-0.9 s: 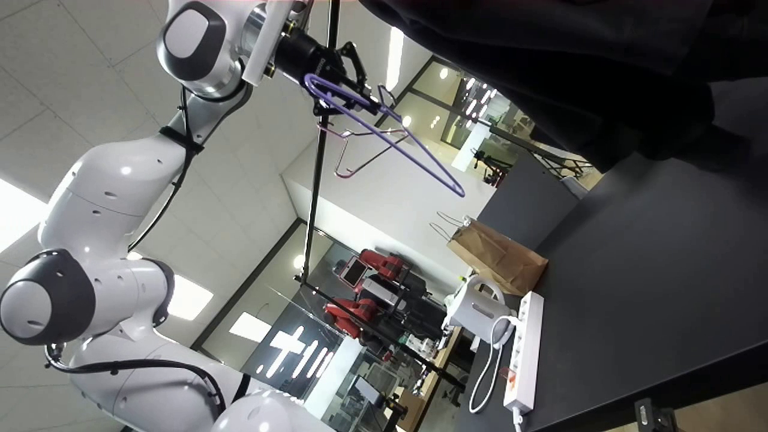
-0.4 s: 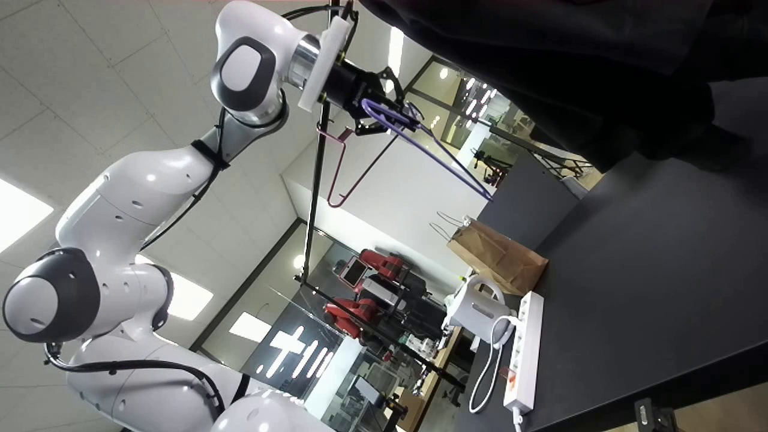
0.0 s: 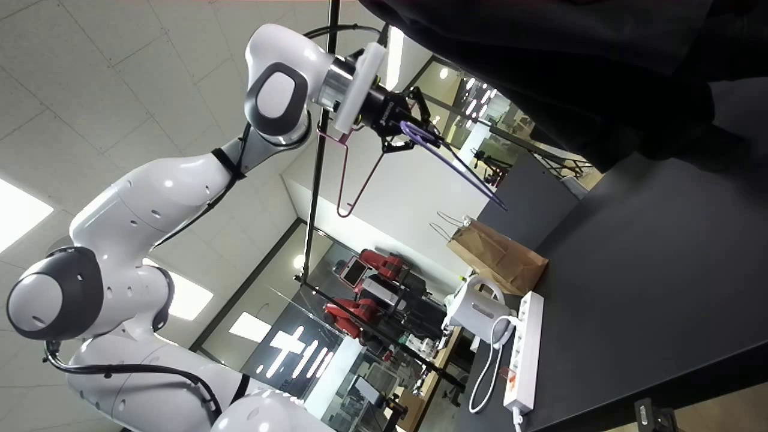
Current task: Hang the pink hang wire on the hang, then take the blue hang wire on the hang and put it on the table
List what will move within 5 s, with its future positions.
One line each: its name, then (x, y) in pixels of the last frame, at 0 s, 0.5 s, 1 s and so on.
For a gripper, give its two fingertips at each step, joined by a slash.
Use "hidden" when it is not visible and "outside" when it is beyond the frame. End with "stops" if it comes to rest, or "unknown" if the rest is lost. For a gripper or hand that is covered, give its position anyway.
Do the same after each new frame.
purple clothes hanger: (449, 160) (461, 162) (462, 162) (463, 161) (473, 155) (495, 151) (522, 167) (538, 179) (538, 179) (541, 182) (552, 184)
gripper: (443, 140)/(441, 144) (459, 150)/(457, 153) (460, 150)/(458, 153) (460, 150)/(458, 153) (469, 143)/(467, 147) (498, 145)/(496, 149) (535, 174)/(534, 178) (540, 179)/(539, 182) (542, 179)/(540, 183) (539, 176)/(538, 179) (555, 178)/(553, 181)

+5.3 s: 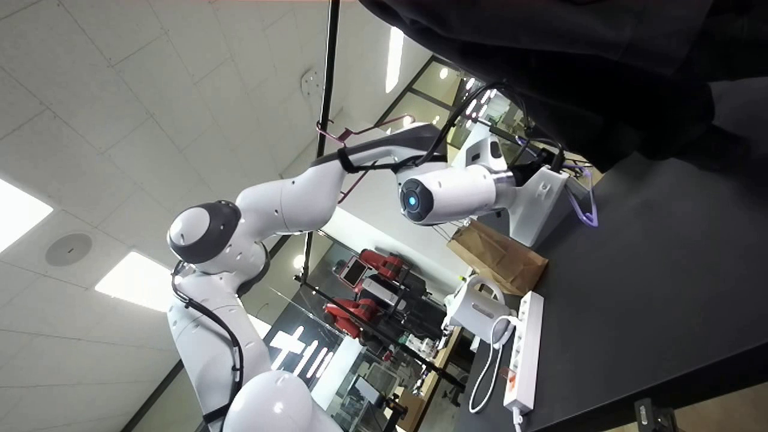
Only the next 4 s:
purple clothes hanger: (564, 184) (569, 186) (574, 189) (579, 193) (584, 198) (589, 204) (600, 205) (652, 205) (652, 205)
gripper: (566, 177)/(564, 180) (579, 193)/(577, 196) (579, 192)/(577, 195) (578, 185)/(576, 188) (583, 196)/(581, 200) (590, 204)/(588, 208) (594, 196)/(589, 205) (597, 187)/(583, 214) (601, 195)/(584, 234)

